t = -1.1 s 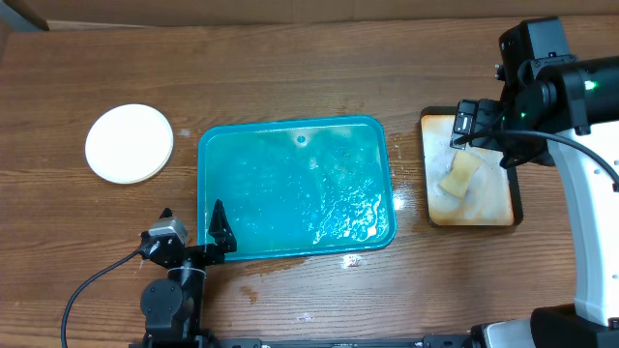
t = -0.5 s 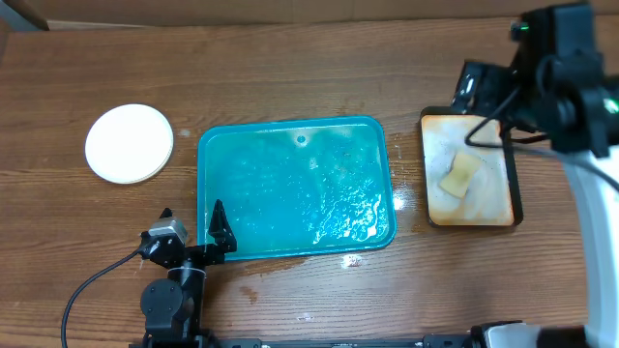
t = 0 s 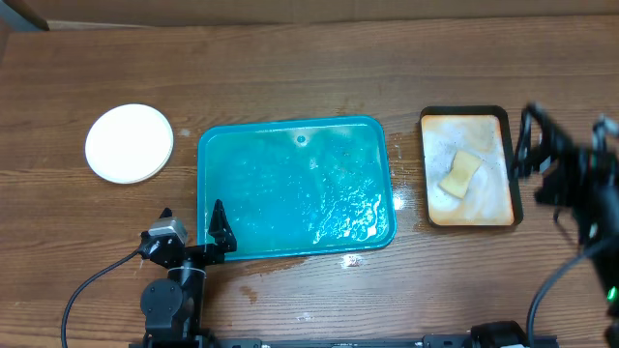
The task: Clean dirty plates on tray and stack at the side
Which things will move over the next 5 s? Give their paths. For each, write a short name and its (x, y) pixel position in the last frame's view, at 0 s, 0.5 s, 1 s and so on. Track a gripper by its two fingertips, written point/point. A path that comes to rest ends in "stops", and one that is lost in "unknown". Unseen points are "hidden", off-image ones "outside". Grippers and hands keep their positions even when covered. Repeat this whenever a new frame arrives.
robot's right gripper: (526, 110)/(594, 123) (491, 187)/(539, 197) (462, 197)/(502, 206) (456, 199)/(503, 204) (451, 203)/(502, 202) stops

